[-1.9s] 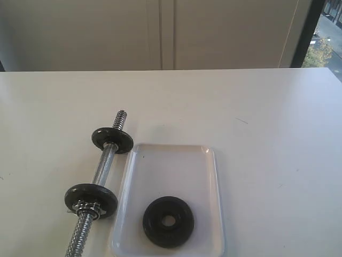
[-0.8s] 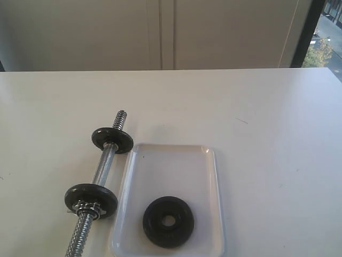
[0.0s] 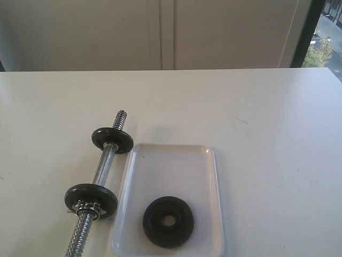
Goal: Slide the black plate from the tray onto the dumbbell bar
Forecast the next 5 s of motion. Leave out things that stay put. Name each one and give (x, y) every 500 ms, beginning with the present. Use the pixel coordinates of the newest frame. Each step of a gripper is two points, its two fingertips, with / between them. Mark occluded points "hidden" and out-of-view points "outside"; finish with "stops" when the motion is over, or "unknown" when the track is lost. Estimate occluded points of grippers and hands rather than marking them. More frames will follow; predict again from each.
chrome dumbbell bar with plates: (99, 178) (99, 178) (99, 178) (99, 178) (99, 178) (99, 178) (99, 178) (99, 178) (99, 178) (98, 178) (91, 177)
robot's left gripper: outside outside outside outside outside (96, 129)/(97, 129) (96, 143)/(98, 143) (98, 146)/(124, 146) (99, 156)/(126, 156) (101, 160)/(127, 160) (107, 158)/(122, 158)

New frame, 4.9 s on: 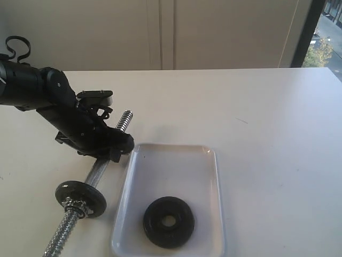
chrome dumbbell bar with plates: (93, 177) (84, 180) (76, 185) (69, 189) (64, 193) stops
robot's left gripper: (107, 158)/(123, 158) (98, 158)/(114, 159) (87, 158)/(102, 161) (86, 168)/(100, 173) (81, 172)/(95, 178) (81, 174)/(95, 181) (82, 173)/(96, 179) stops
robot's right gripper: outside outside outside outside outside outside (208, 162)/(208, 162) (154, 225)/(189, 182) (152, 238)/(186, 193) (151, 250)/(182, 201) (153, 256)/(186, 208)

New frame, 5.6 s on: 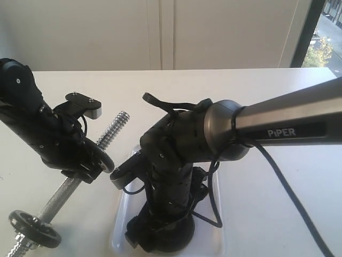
black weight plate: (169, 226) (194, 192) (163, 128) (149, 114) (143, 110) (144, 115) (149, 114) (147, 116) (143, 118) (137, 123) (113, 132)
chrome dumbbell bar with plates: (64, 192) (64, 192) (66, 192) (69, 194) (69, 194) (69, 194) (69, 194) (69, 194) (69, 193) (69, 190) (71, 180)
robot's left gripper: (83, 171)/(97, 177) (83, 171)/(97, 177) (86, 171)/(99, 178) (93, 172)/(104, 181) (93, 173)/(104, 181) (93, 172)/(104, 181) (93, 172)/(104, 180) (93, 171)/(105, 180) (93, 172)/(105, 180) (93, 169)/(105, 177) (92, 154)/(105, 161)
robot's right gripper: outside/(193, 220) (173, 211)/(209, 186) (143, 123)/(174, 132) (132, 101)/(156, 123) (125, 98)/(148, 122) (125, 102)/(148, 125) (134, 99)/(158, 121) (125, 104)/(151, 126) (121, 108)/(148, 128) (117, 109)/(145, 128) (85, 122)/(114, 143)

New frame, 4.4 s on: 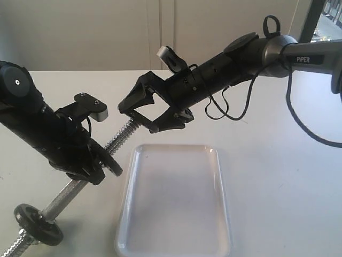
black weight plate: (142, 120) (115, 132) (112, 133) (111, 134) (108, 135) (105, 139) (105, 144) (106, 150) (113, 150) (110, 150) (107, 149)
chrome dumbbell bar with plates: (69, 192) (70, 181) (71, 180) (71, 180) (72, 179) (74, 182) (75, 185) (76, 187) (84, 188) (82, 188) (78, 188)
robot's left gripper: (93, 171)/(105, 179) (91, 156)/(105, 163) (92, 154)/(105, 161) (92, 154)/(105, 161) (92, 154)/(105, 161) (90, 160)/(105, 162) (92, 164)/(107, 165) (91, 169)/(109, 169) (82, 154)/(111, 155) (59, 127)/(83, 128) outside
robot's right gripper: (119, 110)/(146, 129) (92, 117)/(120, 139) (83, 123)/(112, 145) (88, 119)/(118, 142) (119, 111)/(145, 133) (164, 86)/(165, 86) (137, 64)/(137, 64) (134, 61)/(134, 61) (137, 48)/(137, 48) (142, 30)/(142, 30) outside

